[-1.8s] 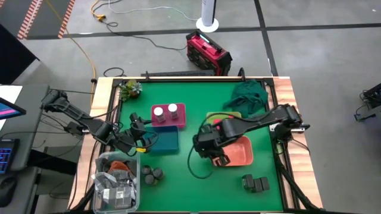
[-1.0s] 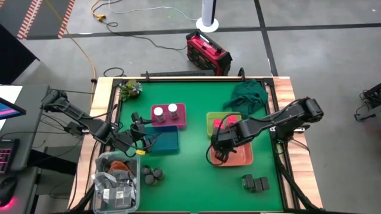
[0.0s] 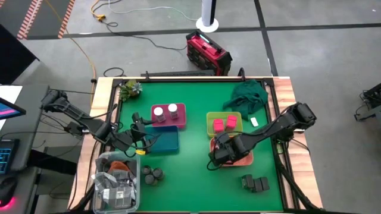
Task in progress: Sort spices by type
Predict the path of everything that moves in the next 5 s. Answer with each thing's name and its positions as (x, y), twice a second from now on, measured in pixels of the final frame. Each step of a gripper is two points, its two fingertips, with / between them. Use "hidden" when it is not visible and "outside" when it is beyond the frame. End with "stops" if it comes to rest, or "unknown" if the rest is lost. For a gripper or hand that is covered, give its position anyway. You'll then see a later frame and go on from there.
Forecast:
black square spice jar: (248, 182) (248, 182) hidden hidden hidden hidden hidden (238, 170) (234, 156) (233, 152) (233, 152)
robot's left gripper: (158, 122)/(162, 134) (159, 128)/(161, 141) (159, 133)/(160, 146) stops
robot's right gripper: (217, 151)/(227, 145) (223, 155)/(234, 148) (238, 178)/(251, 172) (242, 179)/(255, 175) (243, 178)/(255, 174) (241, 177)/(250, 173) (237, 174)/(243, 171) (235, 166)/(241, 162) (230, 148)/(236, 144) (225, 147)/(231, 143) (230, 145)/(237, 140)

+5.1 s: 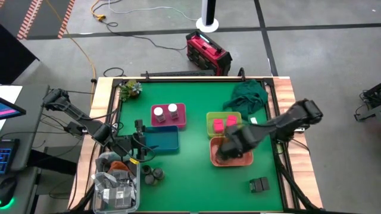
robot's left gripper: (158, 133)/(159, 145) (159, 133)/(159, 146) (160, 131)/(161, 144) (160, 125)/(162, 137) (160, 125)/(162, 138) (160, 125)/(162, 138) (160, 125)/(162, 138) (160, 125)/(162, 138) (160, 126)/(162, 139) (160, 129)/(161, 142) (160, 129)/(161, 142)
robot's right gripper: (232, 149)/(240, 145) (245, 189)/(255, 182) (251, 183)/(259, 171) (261, 187)/(265, 173) (265, 190)/(270, 176) (259, 183)/(263, 170) (254, 180)/(258, 167) (251, 171)/(256, 159) (251, 170)/(263, 163) (249, 176)/(262, 172) (248, 175)/(260, 171)

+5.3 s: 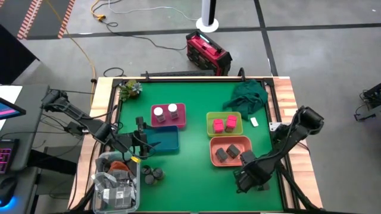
robot's right gripper: (246, 172)/(256, 168) (242, 177)/(247, 174) (244, 161)/(250, 157) (240, 144)/(245, 140) (236, 145)/(242, 141) (233, 146)/(239, 142) (227, 152)/(233, 149) (229, 150)/(236, 147) (236, 147)/(245, 142) (259, 178)/(270, 174) (266, 184)/(278, 182)

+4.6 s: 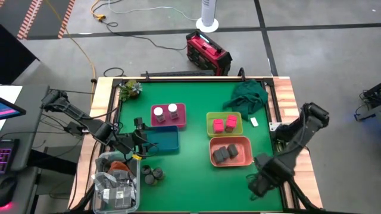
robot's left gripper: (157, 130)/(159, 143) (158, 131)/(159, 143) (158, 131)/(159, 143) (158, 131)/(159, 144) (158, 132)/(159, 144) (157, 131)/(158, 144) (156, 137)/(157, 149) (157, 139)/(156, 152) (154, 150)/(151, 162) (157, 142)/(156, 155) (161, 159)/(160, 171)
robot's right gripper: (263, 182)/(274, 178) (264, 183)/(275, 181) (259, 185)/(270, 183) (258, 184)/(263, 183) (246, 165)/(252, 163) (244, 146)/(250, 144) (236, 148)/(242, 144) (232, 142)/(240, 137) (203, 141)/(209, 133) (193, 143)/(197, 135) (199, 129)/(204, 121)

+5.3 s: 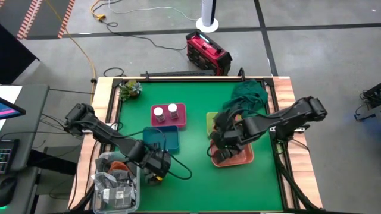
robot's left gripper: (162, 161)/(162, 175) (163, 161)/(164, 177) (163, 161)/(164, 177) (160, 164)/(161, 179) (160, 168)/(160, 176) (163, 143)/(164, 152) (154, 130)/(155, 138) (151, 131)/(153, 140) (151, 124)/(154, 136) (156, 146)/(153, 160) (158, 169)/(152, 183)
robot's right gripper: (213, 118)/(219, 111) (219, 118)/(225, 112) (218, 118)/(224, 112) (218, 118)/(224, 112) (217, 118)/(223, 112) (217, 120)/(223, 114) (216, 124)/(222, 117) stops

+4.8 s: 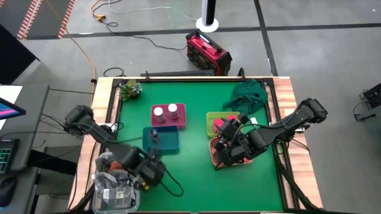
robot's left gripper: (157, 164)/(152, 178) (156, 175)/(147, 188) (154, 173)/(145, 186) (152, 169)/(143, 180) (151, 170)/(144, 178) (151, 170)/(145, 178) (158, 169)/(152, 177) (165, 148)/(162, 157) (162, 133)/(159, 141) (153, 127)/(152, 135) (150, 128)/(148, 138)
robot's right gripper: (215, 124)/(221, 118) (215, 125)/(221, 119) (214, 125)/(220, 119) (214, 127)/(220, 121) (214, 128)/(220, 121) (214, 128)/(220, 122) (214, 128)/(220, 122) (214, 128)/(220, 122) (216, 135)/(221, 128) stops

